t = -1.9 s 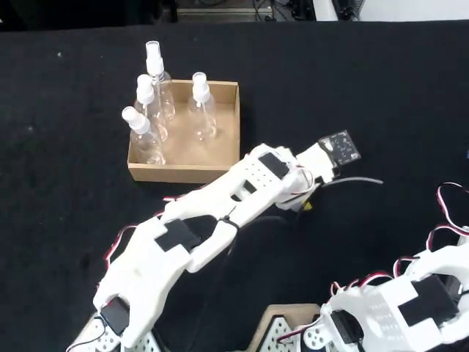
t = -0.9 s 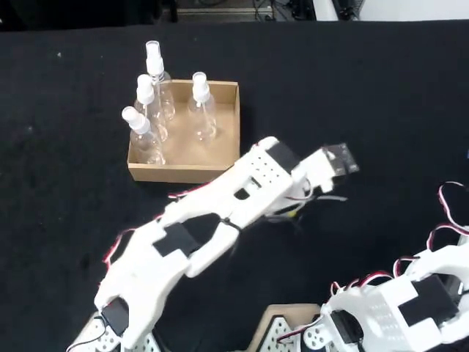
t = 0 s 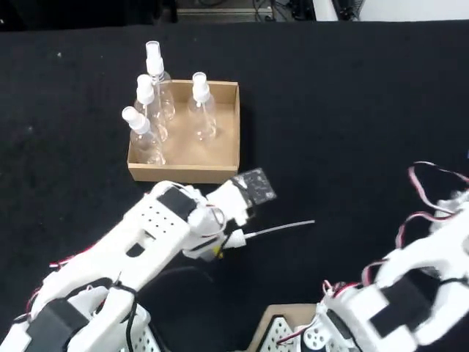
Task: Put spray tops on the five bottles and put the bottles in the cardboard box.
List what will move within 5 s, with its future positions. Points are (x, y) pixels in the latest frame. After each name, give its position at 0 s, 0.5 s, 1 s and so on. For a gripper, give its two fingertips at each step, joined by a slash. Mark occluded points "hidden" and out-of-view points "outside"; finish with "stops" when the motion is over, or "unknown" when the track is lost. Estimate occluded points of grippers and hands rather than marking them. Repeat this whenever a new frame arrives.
white spray top with tube: (256, 234) (257, 234) (258, 234) (258, 233) (258, 240) (258, 250) (256, 253) (255, 248) (252, 250) (248, 256) (240, 264)
clear plastic bottle: (446, 219) (396, 200) (391, 200) (389, 202) stops
left gripper: (215, 234)/(222, 252) (212, 226)/(222, 243) (208, 218)/(224, 229) (214, 217)/(238, 217) (223, 223)/(247, 218) (229, 228)/(251, 227) (225, 223)/(248, 225) (225, 220)/(249, 218) (225, 223)/(249, 218) (221, 227)/(245, 221) (217, 231)/(239, 225)
right gripper: (437, 208)/(463, 227) (384, 197)/(416, 210) (379, 197)/(411, 209) (376, 199)/(409, 210) stops

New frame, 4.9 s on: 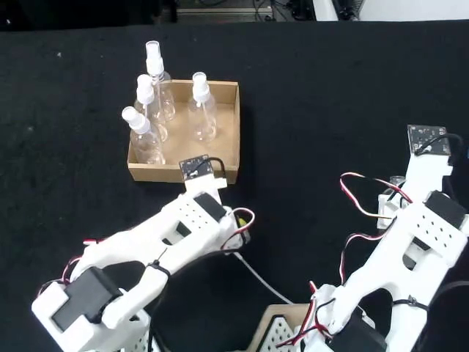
white spray top with tube: (244, 262) (223, 271) (207, 266) (204, 265) (202, 264) (203, 264) (202, 252) (193, 202) (201, 99) (242, 66) (253, 61)
clear plastic bottle: (387, 202) (387, 202) (387, 202) (387, 202) (387, 202) (387, 202) (381, 197) (350, 169) (274, 156) (262, 155) (265, 155)
left gripper: (218, 230)/(241, 224) (214, 232)/(233, 230) (207, 230)/(225, 232) (206, 229)/(225, 233) (205, 228)/(226, 233) (204, 230)/(223, 235) (204, 217)/(223, 222) (185, 158)/(208, 158) (182, 70)/(218, 68) (221, 37)/(259, 40) (233, 31)/(270, 34)
right gripper: (374, 199)/(407, 210) (374, 199)/(407, 210) (374, 199)/(407, 210) (374, 199)/(407, 210) (374, 199)/(407, 210) (374, 199)/(407, 210) (368, 193)/(401, 203) (336, 163)/(372, 169) (255, 157)/(292, 150) (240, 152)/(279, 142) (241, 151)/(281, 140)

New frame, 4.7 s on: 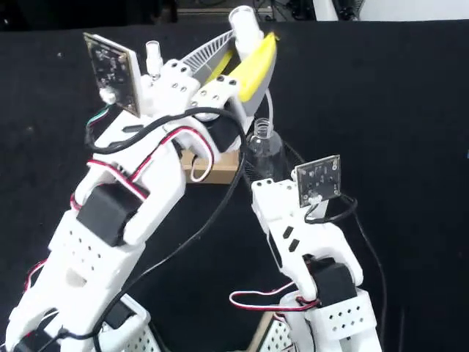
white spray top with tube: (256, 60) (252, 62) (255, 88) (261, 116) (302, 125) (366, 125) (430, 125) (434, 133) (423, 145) (427, 151) (430, 151)
clear plastic bottle: (265, 155) (265, 155) (265, 155) (265, 155) (300, 154) (359, 151) (418, 148) (423, 153) (414, 162) (417, 165) (418, 165)
left gripper: (235, 30)/(273, 34) (231, 31)/(268, 34) (239, 58)/(273, 64) (199, 75)/(239, 80) (145, 95)/(185, 95) (107, 130)/(137, 123) (70, 165)/(89, 152) stops
right gripper: (241, 151)/(281, 140) (241, 151)/(281, 140) (241, 151)/(281, 140) (241, 151)/(281, 140) (278, 146)/(318, 141) (339, 137)/(379, 143) (400, 128)/(441, 144) (408, 131)/(446, 149) (400, 141)/(437, 157) (404, 145)/(441, 163) (402, 143)/(453, 176)

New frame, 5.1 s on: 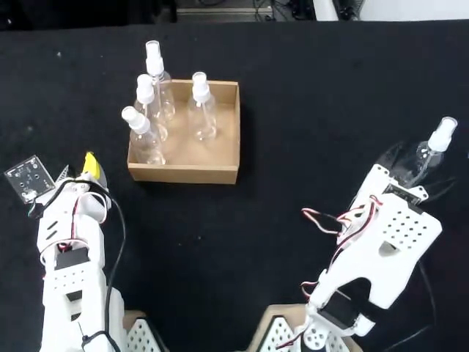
white spray top with tube: (430, 150) (430, 150) (430, 150) (430, 145) (429, 133) (319, 116) (231, 104) (227, 112) (224, 120) (221, 126) (218, 128)
clear plastic bottle: (418, 165) (418, 165) (418, 165) (419, 161) (420, 150) (315, 135) (230, 124) (227, 130) (224, 137) (221, 141) (219, 143)
right gripper: (402, 142)/(456, 179) (406, 136)/(462, 172) (408, 134)/(465, 169) (407, 132)/(458, 161) (405, 123)/(444, 141) (295, 113)/(335, 117) (207, 107)/(246, 100) (205, 116)/(241, 108) (203, 124)/(236, 116) (201, 130)/(232, 120) (198, 131)/(229, 119)

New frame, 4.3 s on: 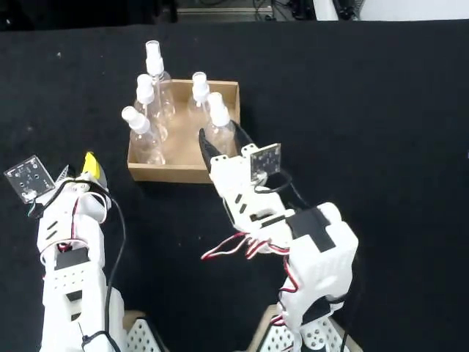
white spray top with tube: (222, 125) (219, 127) (216, 129) (216, 128) (218, 122) (221, 117) (213, 124) (205, 131) stops
clear plastic bottle: (222, 141) (220, 142) (218, 144) (217, 143) (217, 139) (218, 135) (212, 139) (207, 144) stops
left gripper: (70, 165)/(89, 152) (70, 165)/(89, 152) (70, 165)/(89, 152) (70, 165)/(89, 152) (70, 165)/(89, 152) (70, 165)/(89, 152) (70, 165)/(89, 152) (70, 165)/(89, 152) (70, 165)/(89, 152) (70, 168)/(85, 157) (76, 171)/(84, 167)
right gripper: (202, 129)/(233, 120) (199, 130)/(230, 119) (196, 132)/(227, 118) (195, 132)/(227, 117) (195, 132)/(232, 116) (196, 131)/(237, 114) (192, 128)/(233, 110) (188, 125)/(229, 106) (188, 111)/(232, 90) (213, 95)/(252, 77) (282, 142)/(304, 141)

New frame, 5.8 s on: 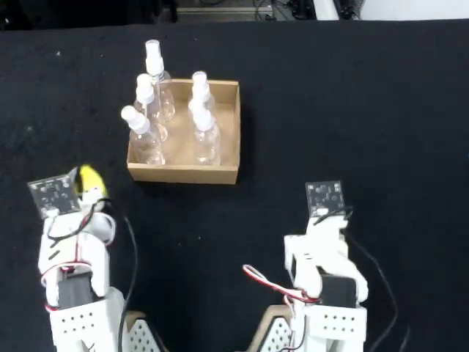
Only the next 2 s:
left gripper: (77, 167)/(85, 165) (85, 222)/(92, 221) (86, 238)/(93, 237) (91, 254)/(98, 252) (91, 254)/(98, 252)

